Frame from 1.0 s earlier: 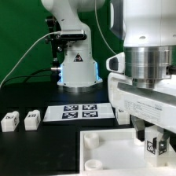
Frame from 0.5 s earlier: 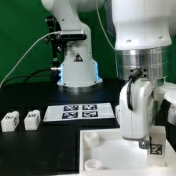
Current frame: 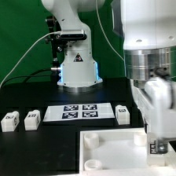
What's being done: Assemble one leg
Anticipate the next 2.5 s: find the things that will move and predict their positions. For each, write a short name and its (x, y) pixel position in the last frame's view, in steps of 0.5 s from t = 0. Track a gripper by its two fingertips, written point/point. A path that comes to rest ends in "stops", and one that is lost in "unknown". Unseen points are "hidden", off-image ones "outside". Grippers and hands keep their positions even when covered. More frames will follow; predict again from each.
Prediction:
white table leg with markers: (156, 146) (156, 146) (156, 146) (149, 146) (138, 145) (136, 145)
white square tabletop: (125, 154) (125, 154) (125, 154) (119, 152) (109, 149) (108, 149)
gripper: (150, 134)/(162, 149) (143, 135)/(170, 147) (135, 140)/(173, 143) (142, 139)/(160, 143) (131, 138)/(146, 144) (130, 138)/(146, 144)

